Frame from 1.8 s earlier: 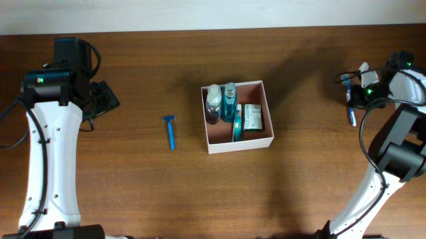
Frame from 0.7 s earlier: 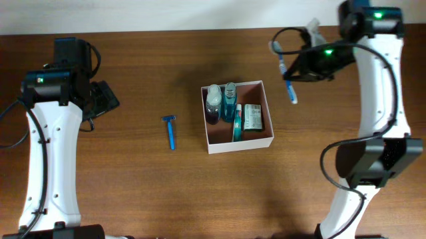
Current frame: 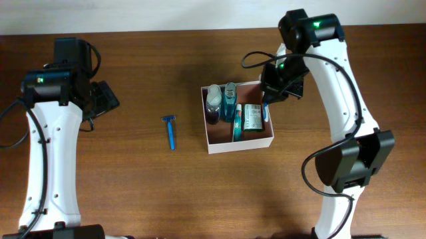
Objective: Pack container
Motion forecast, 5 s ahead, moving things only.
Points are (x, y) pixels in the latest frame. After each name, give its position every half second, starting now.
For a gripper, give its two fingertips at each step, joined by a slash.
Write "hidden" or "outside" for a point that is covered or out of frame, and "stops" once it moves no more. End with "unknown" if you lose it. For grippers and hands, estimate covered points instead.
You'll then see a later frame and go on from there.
blue and white toothbrush: (264, 98) (254, 107) (256, 110) (254, 113) (243, 117) (235, 119) stops
robot's left gripper: (69, 125)/(105, 107) (69, 125)/(105, 107) (69, 125)/(105, 107) (69, 125)/(105, 107) (69, 125)/(105, 107) (69, 125)/(105, 107) (69, 125)/(105, 107) (69, 125)/(105, 107) (69, 125)/(105, 107) (69, 125)/(105, 107) (88, 126)/(122, 107)
robot's right gripper: (263, 102)/(263, 102) (253, 109)/(253, 109) (256, 110)/(256, 110) (253, 116)/(253, 116) (247, 116)/(250, 117) (249, 117)/(267, 122) (266, 106)/(289, 112) (297, 101)/(338, 105) (366, 109)/(407, 126) (379, 110)/(419, 130) (379, 110)/(419, 130)

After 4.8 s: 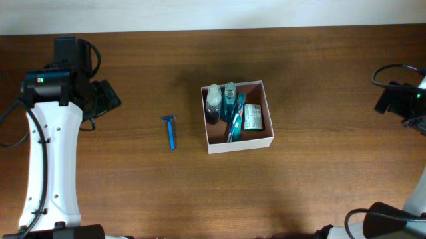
blue disposable razor: (170, 131) (170, 131) (170, 131) (170, 131) (170, 131) (170, 131) (170, 131) (170, 131) (170, 132) (164, 124) (164, 79)
robot's left gripper: (72, 124)/(108, 106) (114, 119)/(143, 98) (142, 123)/(178, 118) (146, 124)/(179, 119) (154, 134)/(184, 127) (156, 140)/(185, 134) (157, 135)/(186, 129) (158, 138)/(186, 132) (172, 135)/(174, 135) (164, 133)/(166, 132) (162, 63)/(164, 62)

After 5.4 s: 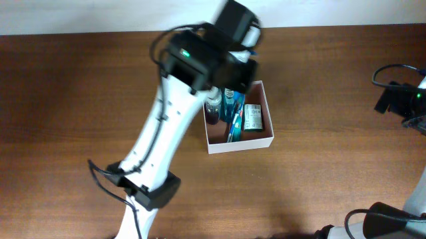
blue disposable razor: (241, 84) (257, 88) (253, 96) (249, 103) (248, 113) stops
robot's left gripper: (245, 79)/(248, 80) (260, 86)/(262, 87) (259, 101)/(261, 101) (251, 102)/(253, 103) (246, 101)/(250, 103) (244, 101)/(250, 104) (242, 84)/(254, 90) (176, 88)/(221, 111) (128, 148)/(174, 169) (123, 154)/(169, 176) (143, 142)/(183, 163)

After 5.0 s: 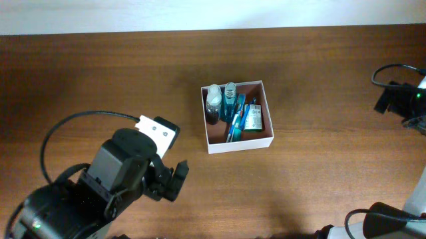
robot's left gripper: (143, 142)/(183, 163) (139, 142)/(175, 157) (137, 143)/(171, 159) (131, 146)/(167, 162) (129, 141)/(166, 155) (122, 141)/(159, 153) (123, 147)/(158, 157) stops
robot's right gripper: (379, 110)/(419, 130) (379, 110)/(419, 130) (379, 110)/(419, 130) (379, 110)/(419, 130) (379, 110)/(419, 130) (379, 110)/(419, 130) (379, 110)/(419, 130) (379, 110)/(419, 130) (379, 110)/(419, 130) (379, 110)/(419, 130) (391, 114)/outside

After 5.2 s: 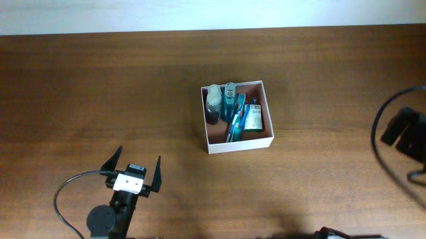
robot's right gripper: (390, 123)/outside (391, 154)/outside (363, 151)/(411, 165) (319, 134)/(359, 130) (305, 139)/(340, 133) (298, 145)/(333, 138) (296, 145)/(330, 138) (293, 146)/(326, 139) (291, 149)/(323, 143) stops

